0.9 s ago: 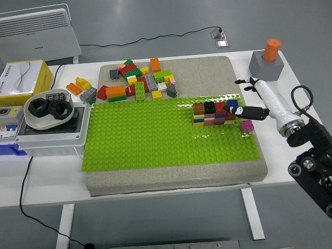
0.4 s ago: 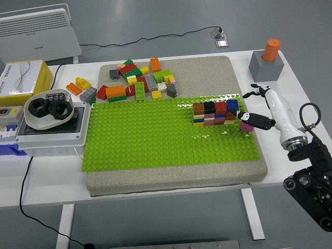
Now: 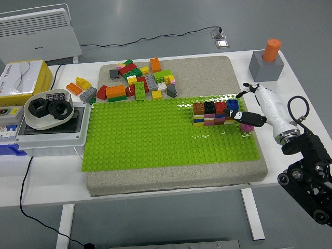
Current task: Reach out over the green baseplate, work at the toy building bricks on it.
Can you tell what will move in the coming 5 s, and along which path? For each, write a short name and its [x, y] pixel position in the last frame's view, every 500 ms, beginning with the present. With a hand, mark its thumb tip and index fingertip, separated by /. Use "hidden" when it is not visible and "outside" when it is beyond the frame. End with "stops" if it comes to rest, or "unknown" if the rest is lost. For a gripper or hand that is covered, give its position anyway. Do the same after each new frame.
white and black robot hand: [225, 110]/[237, 97] [222, 111]/[233, 98] [221, 112]/[232, 100] [221, 114]/[232, 101] [220, 115]/[231, 103] [220, 116]/[231, 103] [220, 117]/[231, 104] [220, 117]/[230, 104] [220, 117]/[231, 104] [220, 117]/[231, 104] [218, 113]/[230, 98]

